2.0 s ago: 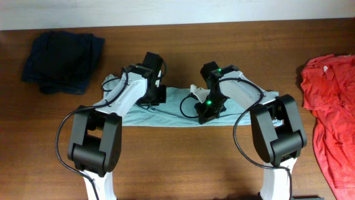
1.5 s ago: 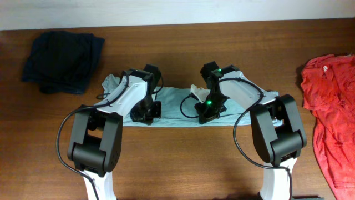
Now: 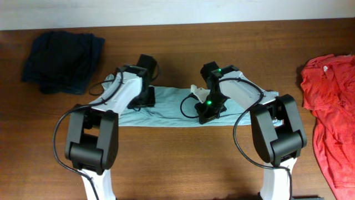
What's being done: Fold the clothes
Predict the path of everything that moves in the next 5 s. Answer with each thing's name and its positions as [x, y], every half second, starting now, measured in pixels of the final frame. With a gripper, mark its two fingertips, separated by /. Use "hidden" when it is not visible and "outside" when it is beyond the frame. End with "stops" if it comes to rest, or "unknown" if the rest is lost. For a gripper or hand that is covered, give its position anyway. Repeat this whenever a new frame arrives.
robot's left gripper: [133, 106]/[145, 105] [129, 102]/[141, 99] [126, 99]/[140, 95] [134, 100]/[142, 98] [136, 104]/[136, 104] [130, 112]/[130, 112] [130, 118]/[130, 118] [127, 123]/[128, 123] [126, 117]/[128, 116] [131, 97]/[136, 95] [144, 107]/[148, 106]

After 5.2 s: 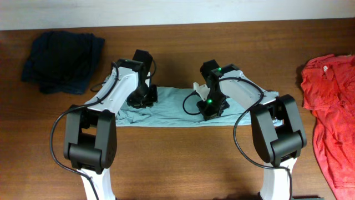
robot's left gripper: [146, 107]/[150, 106] [146, 110]/[150, 109] [146, 110]/[150, 110] [146, 110]/[150, 109] [146, 110]/[150, 109] [146, 110]/[150, 109] [146, 110]/[150, 109] [146, 110]/[150, 109] [146, 110]/[150, 109] [138, 110]/[159, 108] [137, 110]/[161, 106]
robot's right gripper: [206, 120]/[207, 119] [212, 121]/[212, 121] [228, 119]/[228, 119] [232, 120]/[232, 120] [228, 106]/[228, 106] [230, 118]/[230, 118] [235, 121]/[236, 121] [246, 125]/[247, 125] [261, 121]/[261, 121] [270, 105]/[276, 106] [279, 99]/[287, 100]

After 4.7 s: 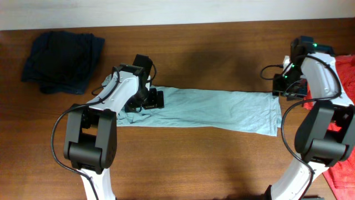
robot's right gripper: [274, 98]/[287, 100] [277, 99]/[284, 101] [271, 107]/[277, 108] [269, 110]/[273, 111] [270, 108]/[276, 109] [269, 106]/[280, 108] [270, 108]/[277, 109] [271, 108]/[276, 109] [273, 109]/[274, 109] [276, 104]/[276, 104] [278, 98]/[278, 98]

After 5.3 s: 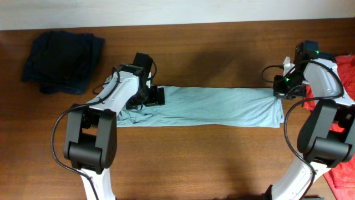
robot's right gripper: [277, 97]/[277, 97] [277, 96]/[278, 96] [278, 93]/[279, 93] [279, 88]/[279, 88] [273, 84]/[273, 84] [275, 88]/[275, 88] [270, 89]/[285, 91] [278, 75]/[279, 75] [273, 95]/[273, 95] [280, 99]/[280, 99] [285, 91]/[286, 91]

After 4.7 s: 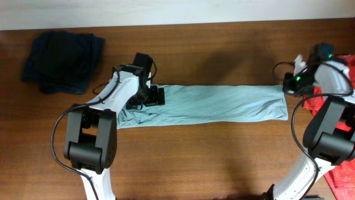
light blue shirt: [196, 104] [196, 104] [196, 104] [196, 104] [196, 104] [196, 104] [195, 104] [195, 104] [203, 104] [210, 104] [213, 104]
robot's left gripper: [138, 107]/[161, 103] [138, 107]/[161, 103] [138, 107]/[161, 103] [138, 107]/[162, 104] [138, 107]/[162, 104] [138, 107]/[162, 104] [138, 107]/[162, 104] [138, 107]/[162, 104] [138, 107]/[162, 104] [148, 106]/[171, 101] [107, 68]/[132, 59]
robot's right gripper: [285, 92]/[285, 92] [281, 98]/[281, 98] [276, 104]/[277, 104] [281, 74]/[297, 79] [282, 87]/[304, 94] [271, 101]/[289, 105] [257, 101]/[267, 102] [264, 105]/[265, 105] [275, 104]/[275, 104] [289, 101]/[289, 101] [293, 94]/[294, 94]

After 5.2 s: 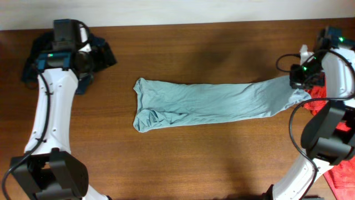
light blue shirt: [214, 103] [198, 103] [189, 104] stops
robot's left gripper: [88, 69]/[113, 57] [71, 73]/[94, 58] stops
robot's right gripper: [293, 87]/[293, 87] [244, 76]/[245, 76] [210, 84]/[211, 84] [197, 94]/[197, 94] [194, 96]/[198, 93] [193, 93]/[204, 89] [203, 94]/[212, 93] [183, 112]/[189, 111] [188, 94]/[192, 93] [184, 107]/[187, 106] [175, 116]/[179, 115]

